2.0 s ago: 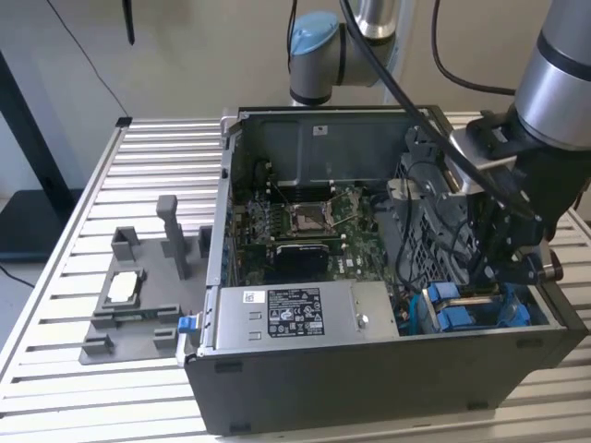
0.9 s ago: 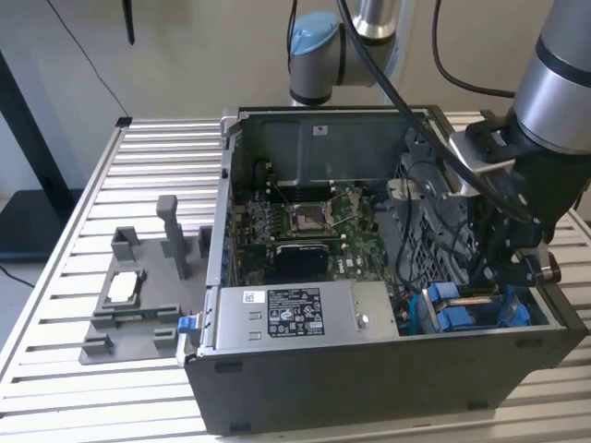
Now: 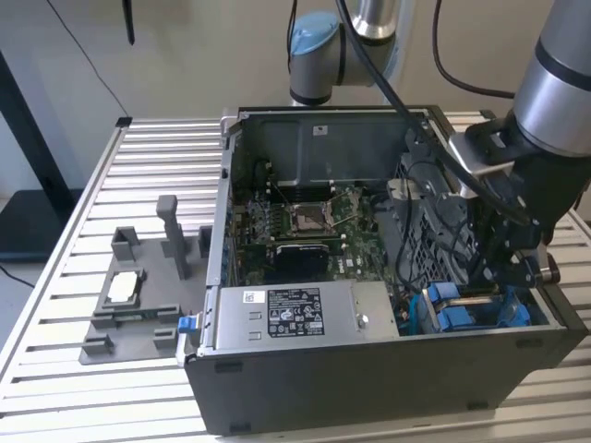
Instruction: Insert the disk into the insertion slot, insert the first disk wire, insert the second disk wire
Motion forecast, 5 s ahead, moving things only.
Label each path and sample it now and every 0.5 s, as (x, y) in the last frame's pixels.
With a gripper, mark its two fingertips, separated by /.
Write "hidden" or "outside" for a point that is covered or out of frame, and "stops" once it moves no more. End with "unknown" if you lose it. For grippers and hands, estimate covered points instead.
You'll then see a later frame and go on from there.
black two-finger gripper: (469, 282)/(477, 289) (469, 284)/(476, 290) (468, 285)/(476, 291) (468, 287)/(476, 293) (468, 288)/(476, 295) (468, 290)/(476, 297) (468, 290)/(477, 297) (468, 287)/(477, 294) (467, 282)/(477, 290) (468, 275)/(479, 285) (470, 268)/(481, 281)

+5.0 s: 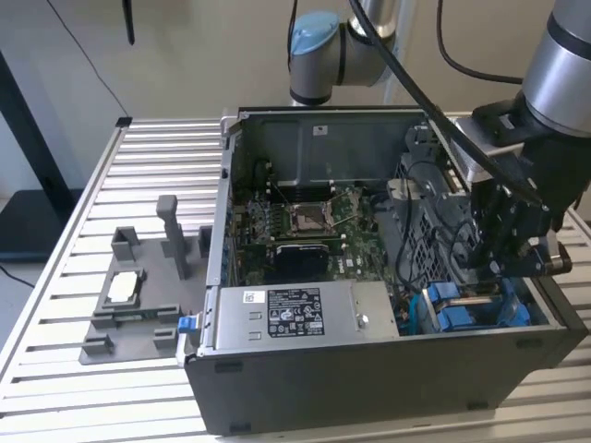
black two-finger gripper: (470, 268)/(481, 281) (470, 263)/(481, 274) (471, 258)/(480, 268) (471, 254)/(480, 262) (470, 253)/(478, 260) (468, 255)/(476, 262) (468, 255)/(475, 262) (468, 255)/(475, 262) (469, 255)/(476, 263) (468, 258)/(476, 266) (466, 263)/(474, 270)

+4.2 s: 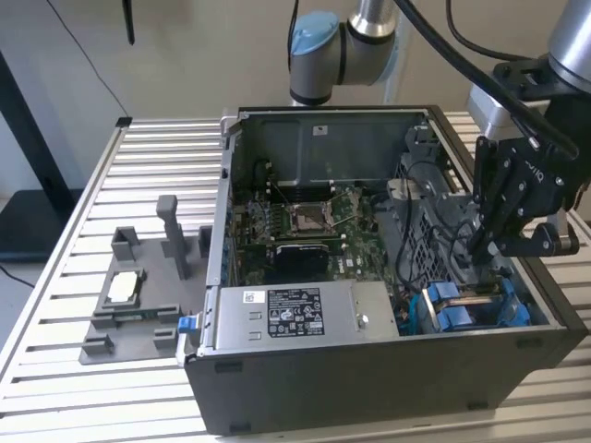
black two-finger gripper: (469, 256)/(477, 263) (467, 260)/(475, 268) (466, 264)/(473, 272) (464, 269)/(472, 277) (464, 272)/(471, 280) (464, 274)/(471, 281) (464, 276)/(471, 283) (464, 277)/(471, 285) (464, 278)/(471, 287) stops

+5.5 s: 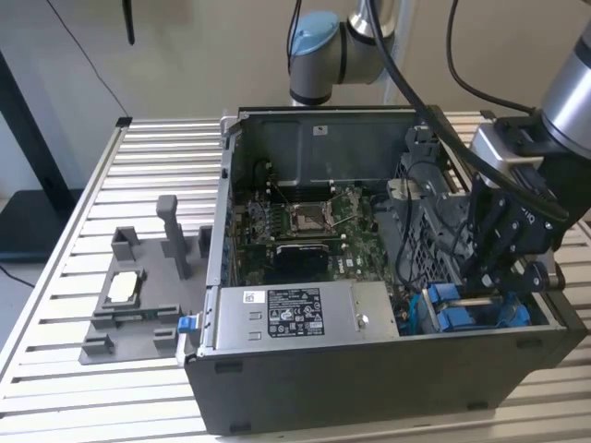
black two-finger gripper: (464, 285)/(471, 293) (464, 286)/(472, 294) (465, 285)/(472, 293) (466, 284)/(474, 291) (467, 280)/(476, 288) (470, 275)/(478, 283) (472, 270)/(481, 278) (475, 265)/(483, 273) (477, 260)/(486, 268) (473, 261)/(481, 268) (470, 261)/(478, 269)

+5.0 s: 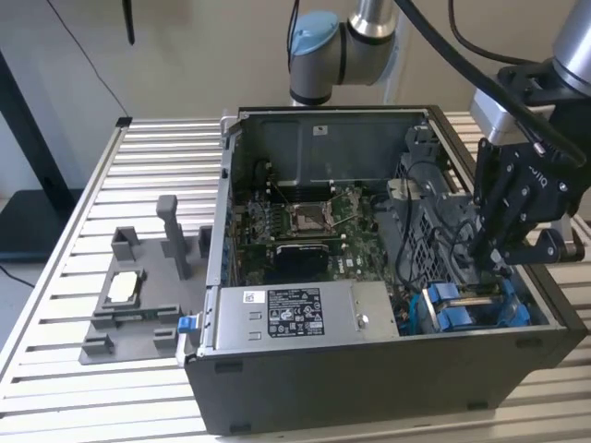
black two-finger gripper: (470, 261)/(478, 269) (470, 264)/(478, 273) (469, 268)/(476, 277) (467, 272)/(475, 281) (467, 275)/(475, 283) stops

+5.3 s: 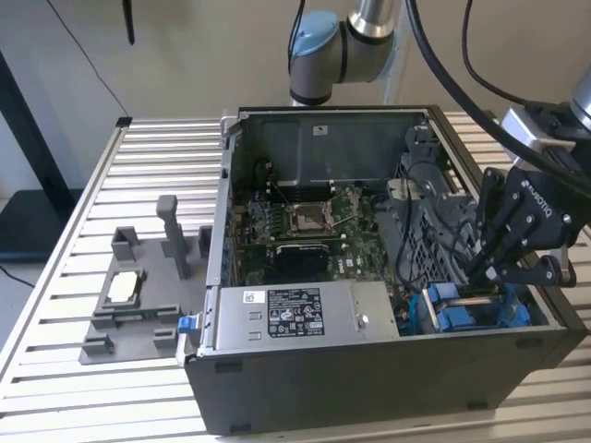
black two-finger gripper: (465, 278)/(472, 285) (465, 278)/(472, 287) (464, 279)/(472, 288) (464, 281)/(472, 289) (465, 279)/(473, 287) (466, 278)/(474, 286) (467, 277)/(475, 284) (468, 275)/(476, 283) (470, 269)/(478, 277) (475, 260)/(483, 268) (477, 258)/(485, 265)

